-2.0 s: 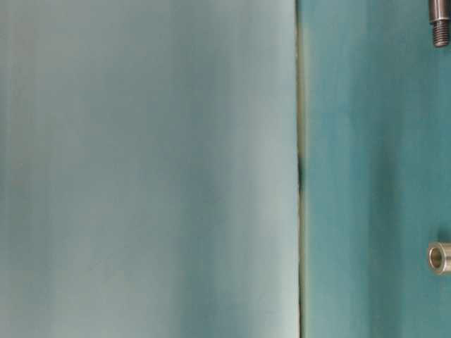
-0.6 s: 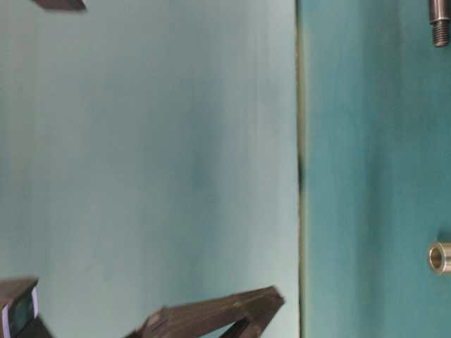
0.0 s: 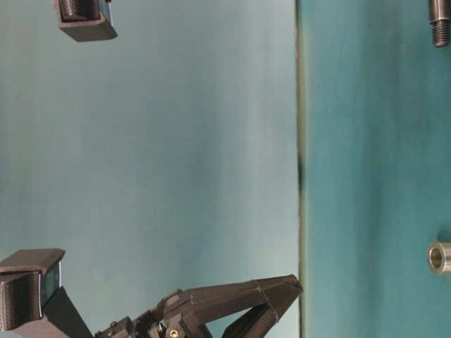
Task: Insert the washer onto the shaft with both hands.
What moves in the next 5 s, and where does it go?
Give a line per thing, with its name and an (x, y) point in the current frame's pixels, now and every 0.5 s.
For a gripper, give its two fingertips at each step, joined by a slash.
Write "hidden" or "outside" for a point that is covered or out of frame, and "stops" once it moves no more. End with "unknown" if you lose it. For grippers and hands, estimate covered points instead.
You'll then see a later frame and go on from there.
left gripper: (302, 289)/(295, 278) (342, 306)/(312, 284) (373, 293)/(340, 273) (415, 285)/(375, 266) (431, 277)/(395, 261) (442, 270)/(411, 256) (450, 265)/(424, 251) stops

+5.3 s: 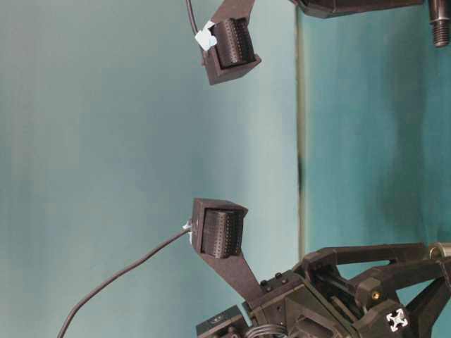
silver ring washer: (441, 258) (441, 258) (441, 258) (443, 259) (444, 259) (445, 260) (445, 260) (442, 261) (410, 253) (371, 245) (331, 237)
dark threaded shaft: (440, 14) (440, 14) (440, 14) (440, 14) (440, 14) (440, 14) (440, 14) (437, 15) (407, 19) (388, 13) (368, 8)
left gripper: (450, 263)/(427, 250) (450, 264)/(427, 250) (450, 265)/(433, 251) (450, 265)/(436, 252) (450, 264)/(439, 253) (450, 264)/(442, 254) (450, 264)/(442, 254) (449, 265)/(440, 255) (423, 257)/(412, 247) (382, 248)/(372, 240) (341, 240)/(332, 233)

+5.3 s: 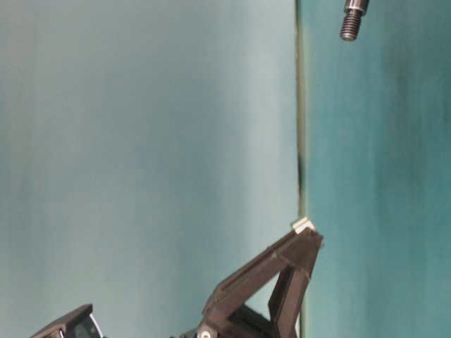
silver ring washer: (308, 232) (330, 189) (348, 153) (357, 130) (361, 125) (365, 120) (369, 115) (381, 115) (389, 111) (389, 104) (390, 98)
dark threaded shaft: (357, 5) (400, 11) (404, 44) (403, 57) (394, 72) (384, 86) (375, 100) (383, 101) (389, 99) (389, 104) (388, 108)
left gripper: (316, 234)/(309, 230) (338, 191)/(331, 186) (357, 153)/(350, 148) (368, 129)/(360, 125) (372, 122)/(364, 118) (376, 115)/(369, 112) (381, 108)/(373, 106) (392, 106)/(382, 105) (401, 102)/(390, 103) (402, 94)/(391, 96) (403, 87)/(392, 88)
right gripper: outside outside (429, 11)/(413, 13) (430, 26)/(414, 28) (421, 41)/(404, 42) (412, 56)/(395, 57) (403, 71)/(386, 72) (407, 70)/(389, 71) (411, 68)/(394, 69) (410, 73)/(392, 75) (409, 79)/(390, 80)

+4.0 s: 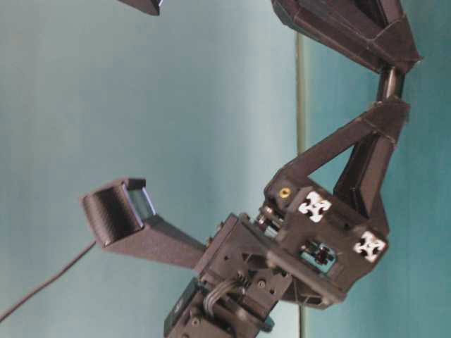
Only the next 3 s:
silver ring washer: (389, 111) (389, 105) (390, 98) (390, 97) (391, 96) (383, 95) (380, 95)
dark threaded shaft: (389, 99) (389, 104) (388, 108) (389, 110) (390, 110) (381, 107) (378, 108)
left gripper: (401, 102)/(390, 104) (402, 94)/(391, 96) (403, 87)/(392, 88) (401, 87)/(388, 89) (379, 89)/(336, 102) (360, 205)/(323, 195) (361, 242)/(325, 225)
right gripper: (412, 68)/(394, 69) (410, 73)/(392, 75) (409, 79)/(390, 80) (408, 80)/(390, 81) (409, 80)/(391, 81) (401, 78)/(383, 79) (397, 79)/(380, 79)

